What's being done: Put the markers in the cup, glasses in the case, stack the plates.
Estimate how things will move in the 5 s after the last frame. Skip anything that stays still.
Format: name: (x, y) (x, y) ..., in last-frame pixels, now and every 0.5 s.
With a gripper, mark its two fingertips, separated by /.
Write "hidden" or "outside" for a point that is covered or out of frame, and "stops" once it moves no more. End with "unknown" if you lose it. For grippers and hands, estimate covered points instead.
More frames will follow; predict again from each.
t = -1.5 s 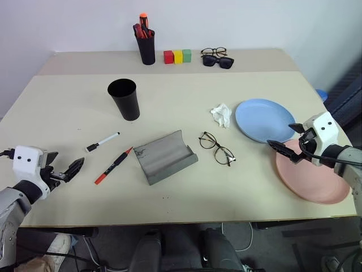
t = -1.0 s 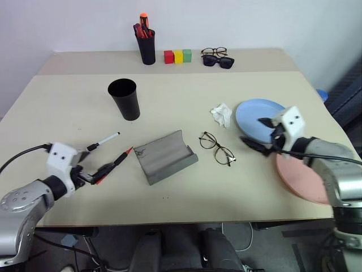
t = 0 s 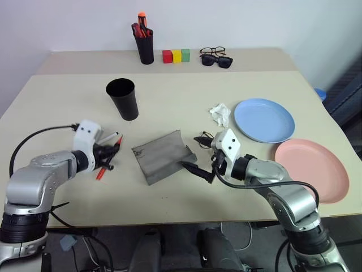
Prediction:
red and black marker: (110, 158) (116, 134) (122, 110) (126, 96) stops
white marker with black cap: (102, 142) (100, 142) (97, 143) (96, 143) (96, 143) (81, 105) (78, 57) (106, 71) hidden (126, 99) (126, 99)
gray glasses case: (164, 157) (164, 157) (164, 157) (164, 157) (164, 157) (164, 157) (164, 157) (164, 157) (164, 157) (164, 157) (168, 148)
left gripper: (115, 147)/(119, 146) (104, 110)/(113, 110) (93, 74)/(108, 75) (73, 70)/(94, 76) (96, 130)/(110, 138) (85, 98)/(91, 98) (76, 49)/(83, 48) (106, 63)/(121, 68) (124, 95)/(144, 105) (161, 166)/(166, 176) (158, 159)/(163, 165)
right gripper: (193, 138)/(179, 162) (184, 122)/(167, 145) (175, 106)/(156, 128) (169, 100)/(150, 122) (165, 112)/(149, 136) (166, 116)/(151, 141) (166, 111)/(150, 136) (175, 107)/(157, 131) (198, 112)/(181, 135) (223, 130)/(209, 154) (229, 137)/(214, 159)

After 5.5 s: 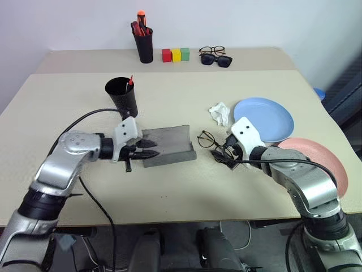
gray glasses case: (167, 147) (167, 147) (167, 147) (167, 147) (167, 147) (167, 147) (169, 149) (170, 153) stops
round thin-framed glasses: (217, 148) (216, 143) (215, 137) (198, 124) (171, 143) (168, 150) (169, 151) (169, 151) hidden hidden hidden
blue plate: (265, 120) (265, 120) (265, 120) (265, 120) (265, 120) (265, 120) (265, 120) (265, 120) (265, 120) (273, 122) (306, 153)
left gripper: (157, 144)/(159, 153) (153, 146)/(156, 155) (149, 148)/(153, 156) (131, 151)/(135, 159) (116, 160)/(122, 167) (130, 132)/(135, 135) (148, 124)/(153, 127) (157, 141)/(162, 144) (169, 147)/(172, 150) (173, 147)/(176, 150) (189, 143)/(193, 145)
right gripper: (223, 144)/(210, 151) (222, 138)/(213, 144) (221, 133)/(215, 138) (203, 121)/(198, 124) (176, 137)/(172, 140) (172, 125)/(169, 139) (188, 124)/(183, 140) (207, 127)/(200, 143) (243, 130)/(235, 136) (249, 135)/(244, 143) (282, 162)/(276, 170)

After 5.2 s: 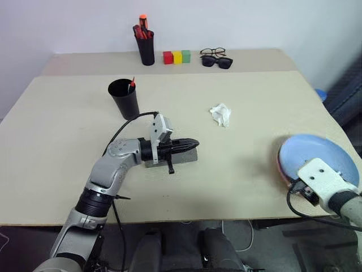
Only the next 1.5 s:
blue plate: (319, 165) (316, 172) stops
crumpled white tissue: (221, 114) (220, 114) (225, 113) (251, 113)
left gripper: (196, 141)/(199, 143) (170, 140)/(174, 142) (162, 145)/(165, 147) (182, 153)/(186, 155)
right gripper: (295, 173)/(289, 180) (241, 121)/(229, 131) (227, 111)/(222, 115) (259, 116)/(253, 119)

